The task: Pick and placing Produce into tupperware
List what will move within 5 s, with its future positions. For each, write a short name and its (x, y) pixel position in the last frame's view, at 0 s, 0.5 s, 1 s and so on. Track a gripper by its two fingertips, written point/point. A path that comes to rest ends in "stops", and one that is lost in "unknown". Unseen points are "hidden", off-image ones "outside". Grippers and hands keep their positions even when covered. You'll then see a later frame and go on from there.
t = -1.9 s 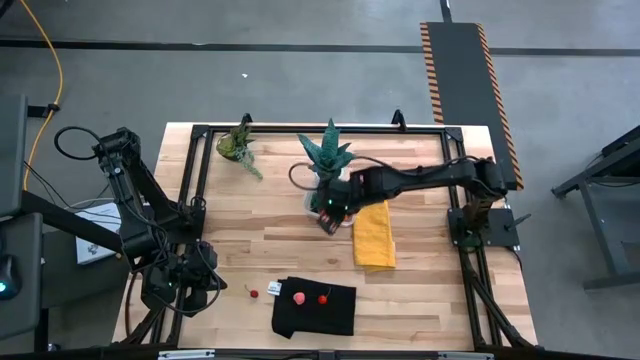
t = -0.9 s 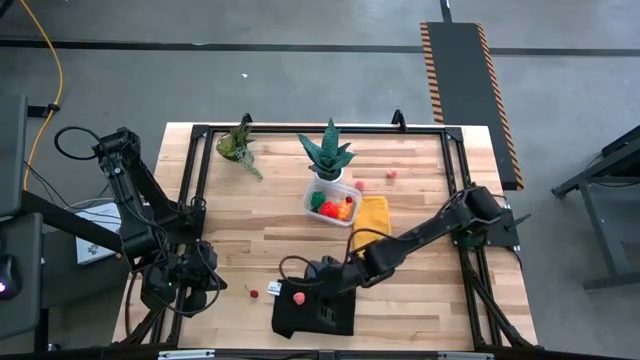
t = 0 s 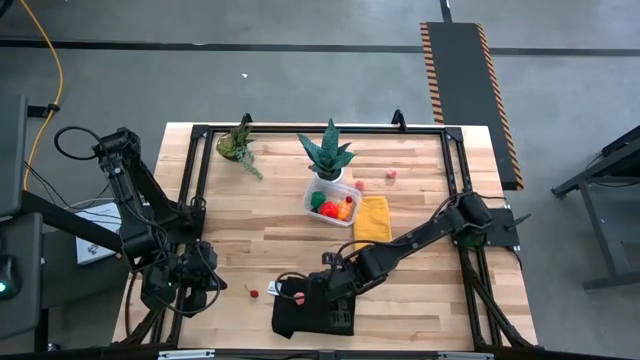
robot's right gripper: (322, 303)/(321, 293) (322, 305)/(321, 296) (323, 306)/(322, 295) (323, 306)/(322, 294) (323, 305)/(322, 293) (324, 305)/(323, 293) (324, 304)/(324, 294) (324, 302)/(323, 296) (323, 296)/(323, 290) (319, 286)/(319, 279) (318, 251)/(319, 244)

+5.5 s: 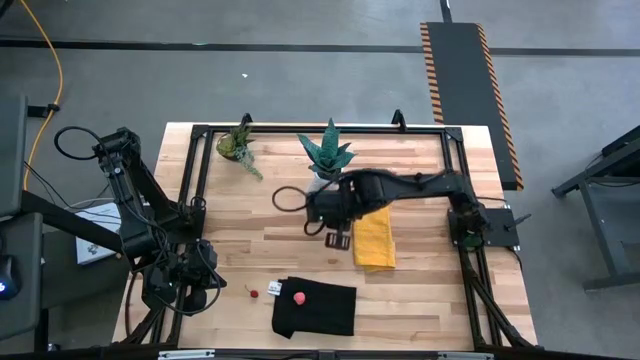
bright red cherry: hidden hidden (350, 180) (348, 195) (344, 198) (338, 197) (335, 197) (336, 196) hidden hidden (352, 202)
robot's left gripper: (225, 285)/(225, 285) (225, 284)/(225, 285) (227, 281)/(227, 282) (231, 277)/(231, 278) (232, 275)/(232, 275) (233, 274)/(233, 275) (232, 273)/(232, 273) (232, 272)/(233, 273) (234, 274)/(234, 282) (253, 267)/(250, 279) (274, 276)/(269, 288)
robot's right gripper: (332, 218)/(334, 212) (341, 184)/(342, 177) (348, 178)/(350, 172) (358, 209)/(360, 204) (343, 207)/(344, 202) (339, 208)/(341, 203) (339, 208)/(341, 203) (339, 207)/(342, 199) (339, 219)/(342, 211) (341, 241)/(344, 233) (357, 247)/(362, 239)

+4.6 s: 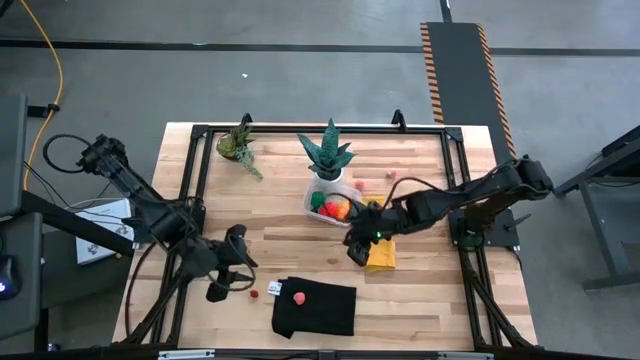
robot's left gripper: (256, 267)/(254, 279) (277, 278)/(273, 289) (289, 284)/(285, 296) (293, 284)/(287, 302) (294, 289)/(287, 306) (295, 289)/(287, 307) (298, 290)/(291, 307) (301, 286)/(294, 303) (302, 286)/(295, 302) (303, 288)/(295, 304) (302, 292)/(294, 308)
robot's right gripper: (343, 243)/(347, 235) (360, 248)/(366, 240) (374, 252)/(380, 245) (386, 247)/(393, 241) (390, 250)/(397, 244) (389, 249)/(397, 243) stops

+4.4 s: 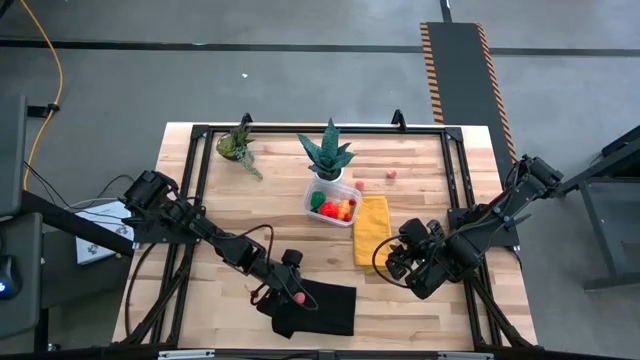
pink strawberry: (299, 298) (299, 299) (298, 299) (298, 299) (298, 297) (300, 286) (307, 249) (314, 212) (313, 190) (314, 192) hidden
robot's left gripper: (303, 286)/(295, 303) (302, 290)/(293, 306) (303, 297)/(296, 310) (300, 298)/(295, 307) (301, 294)/(296, 303) (304, 282)/(300, 293) (305, 253)/(304, 264) (314, 208)/(316, 218) (312, 186)/(316, 194) (312, 187)/(317, 195) (317, 193)/(322, 200)
robot's right gripper: (391, 245)/(398, 239) (391, 245)/(398, 239) (392, 244)/(399, 238) (392, 243)/(399, 237) (392, 243)/(400, 237) (392, 241)/(399, 235) (392, 241)/(400, 235) (389, 232)/(397, 226) (388, 220)/(396, 214) (396, 202)/(403, 195) (397, 194)/(405, 188)

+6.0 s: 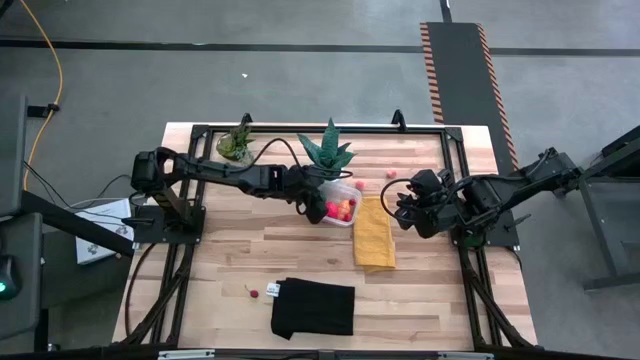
robot's left gripper: (319, 191)/(325, 200) (316, 197)/(318, 201) (303, 191)/(303, 191) (271, 182)/(271, 182) (244, 204)/(244, 204) (244, 240)/(244, 240) (242, 267)/(242, 267) (244, 278)/(244, 278) (233, 284)/(233, 284) (232, 300)/(232, 300) (238, 299)/(238, 299)
robot's right gripper: (398, 193)/(406, 187) (399, 195)/(407, 188) (400, 195)/(408, 188) (401, 197)/(409, 190) (402, 198)/(409, 191) (403, 202)/(410, 195) (405, 208)/(412, 201) stops

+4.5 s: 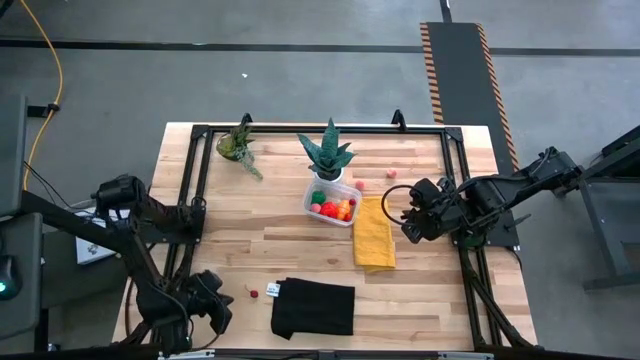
robot's left gripper: (232, 300)/(232, 300) (238, 299)/(238, 299) (239, 306)/(239, 306) (239, 298)/(240, 306) (245, 287)/(246, 299) (248, 288)/(247, 298) stops

